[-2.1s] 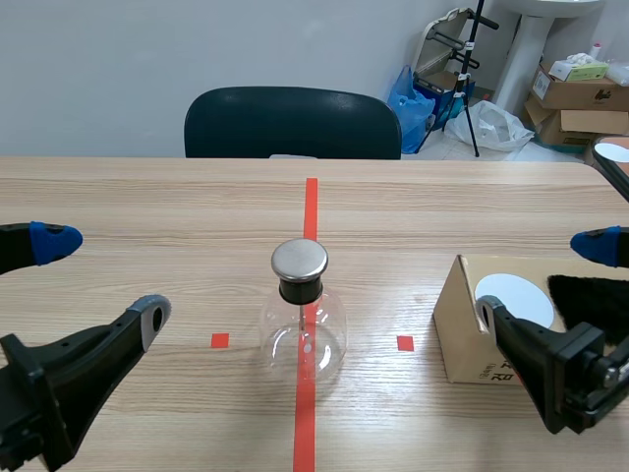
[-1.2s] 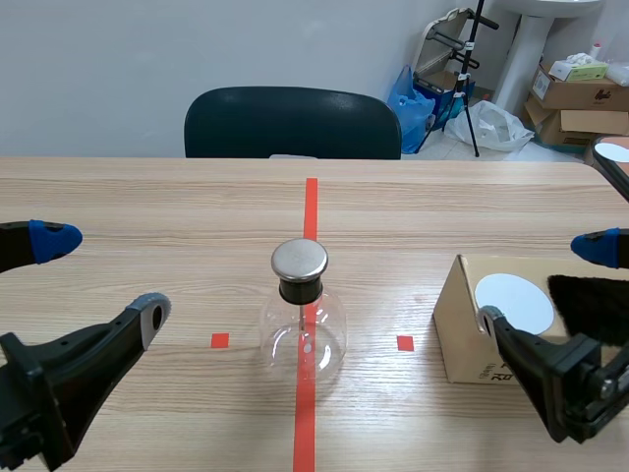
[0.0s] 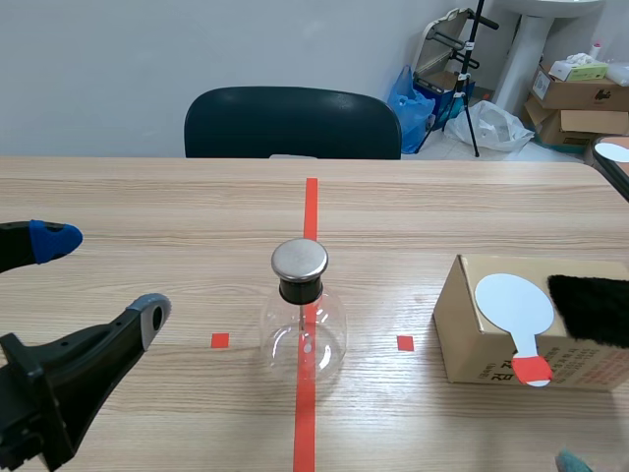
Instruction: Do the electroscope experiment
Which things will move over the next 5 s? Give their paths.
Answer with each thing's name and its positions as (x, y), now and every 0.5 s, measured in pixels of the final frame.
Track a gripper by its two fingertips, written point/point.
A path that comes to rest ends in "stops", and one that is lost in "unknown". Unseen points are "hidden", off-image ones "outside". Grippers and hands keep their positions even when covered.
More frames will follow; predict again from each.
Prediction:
robot's right gripper: (564, 463)/outside (538, 469)/(617, 377) (512, 452)/(576, 376) (502, 398)/(562, 327) (491, 397)/(544, 326) (495, 398)/(544, 326) (502, 398)/(550, 327) (518, 378)/(539, 347) (513, 370)/(523, 355) (519, 361)/(520, 360) (519, 361)/(520, 360)

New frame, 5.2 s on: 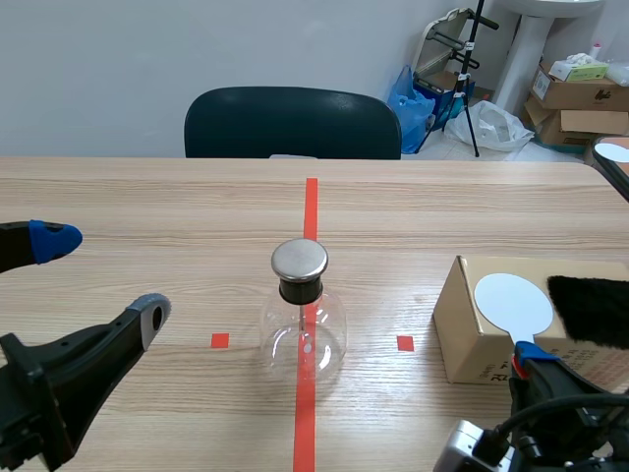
white round paddle with red-taped handle: (516, 315) (516, 315) (516, 315) (516, 315) (516, 315) (516, 315) (521, 306) (495, 261) (452, 214) (429, 219) (420, 231)
robot's left gripper: (83, 240)/(161, 295) (83, 240)/(161, 295) (83, 240)/(161, 295) (83, 240)/(161, 295) (83, 240)/(161, 295) (83, 240)/(161, 295) (83, 240)/(161, 295) (83, 241)/(161, 296) (139, 323)/(139, 323) (193, 345)/(193, 345) (231, 340)/(231, 340)
robot's right gripper: (519, 361)/(520, 360) (519, 361)/(520, 360) (519, 361)/(520, 360) (519, 361)/(520, 360) (519, 361)/(520, 360) (519, 361)/(520, 360) (521, 361)/(522, 360) (513, 291)/(514, 290) (454, 248)/(455, 247) (425, 268)/(426, 267) (419, 272)/(420, 270)

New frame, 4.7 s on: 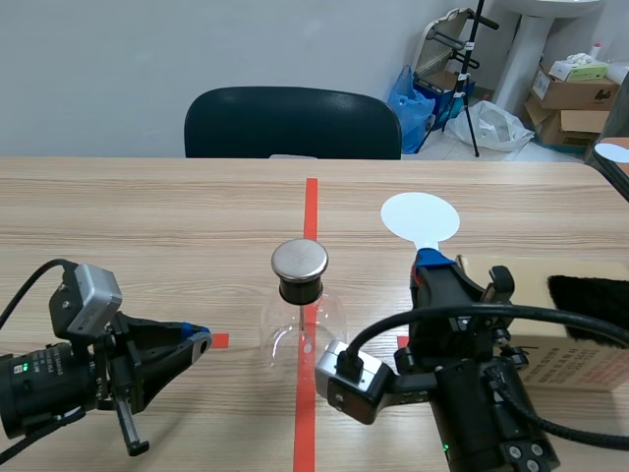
white round paddle with red-taped handle: (423, 228) (419, 233) (419, 233) (419, 232) (419, 231) (419, 231) (420, 231) (420, 231) (420, 231) (413, 232) (371, 242)
robot's left gripper: (209, 337)/(209, 337) (237, 336)/(237, 336) stops
robot's right gripper: (423, 267)/(423, 266) (419, 271)/(420, 270) (419, 271)/(420, 270) (420, 270)/(420, 269) (420, 270)/(420, 269) (421, 270)/(421, 269) (421, 270)/(421, 269) (421, 270)/(421, 269) (421, 270)/(421, 269) (421, 270)/(421, 269) (383, 277)/(383, 276)

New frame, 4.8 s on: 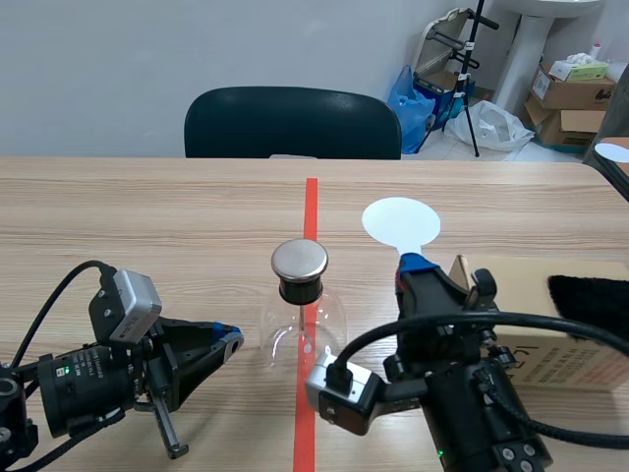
white round paddle with red-taped handle: (404, 233) (320, 255) (294, 265) (295, 265) (295, 265) (301, 262) (333, 245) (395, 237) (424, 234) (429, 233) (361, 236)
robot's right gripper: (409, 271)/(409, 270) (339, 293)/(339, 292) (313, 308)/(313, 307) (313, 308)/(313, 307) (314, 307)/(314, 306) (315, 306)/(315, 305) (340, 291)/(340, 290) (397, 277)/(397, 276) (425, 274)/(425, 273) (429, 272)/(430, 271) (374, 274)/(374, 273)

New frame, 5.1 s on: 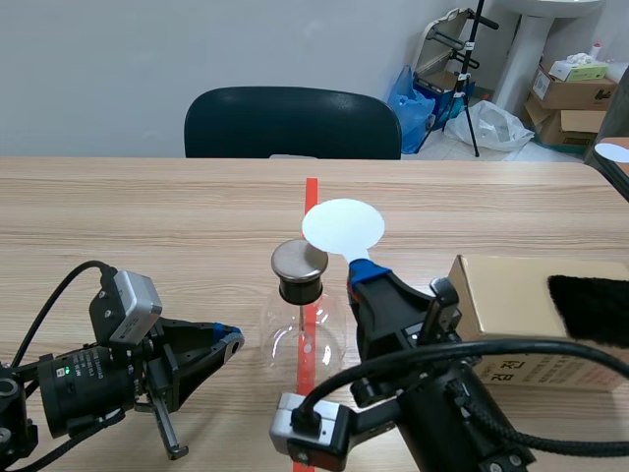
white round paddle with red-taped handle: (347, 237) (295, 259) (295, 259) (295, 259) (324, 247) (419, 228) (470, 225) (475, 225) stops
robot's right gripper: (360, 279)/(360, 277) (313, 302)/(313, 301) (314, 302)/(314, 301) (314, 302)/(314, 301) (327, 294)/(327, 293) (417, 265)/(417, 264) (470, 263)/(471, 262) stops

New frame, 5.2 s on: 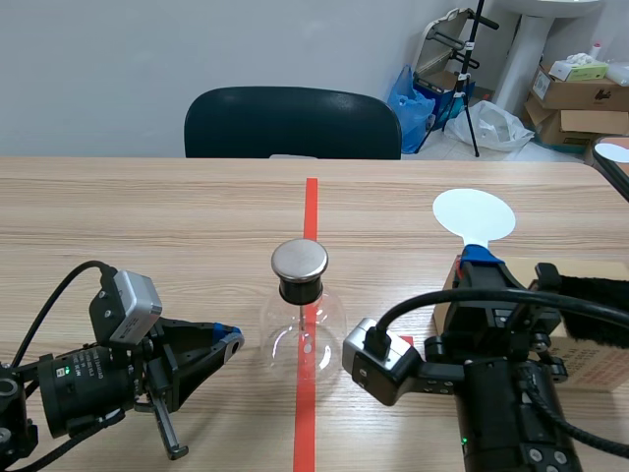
white round paddle with red-taped handle: (475, 225) (475, 225) (475, 225) (475, 225) (475, 225) (487, 230) (533, 245) (597, 262) (624, 277) (622, 298) (617, 319)
robot's left gripper: (240, 337)/(240, 337) (240, 337)/(240, 337) (240, 337)/(240, 337) (240, 337)/(240, 337) (240, 337)/(240, 337) (240, 337)/(240, 337) (240, 336)/(240, 336) (194, 323)/(194, 323) (93, 433)/(93, 433) (95, 444)/(95, 444) (80, 328)/outside
robot's right gripper: (468, 263)/(469, 262) (468, 263)/(469, 262) (468, 263)/(469, 262) (468, 263)/(469, 262) (468, 263)/(469, 262) (470, 265)/(470, 263) (522, 287)/(523, 286) (600, 314)/(601, 312) outside outside outside

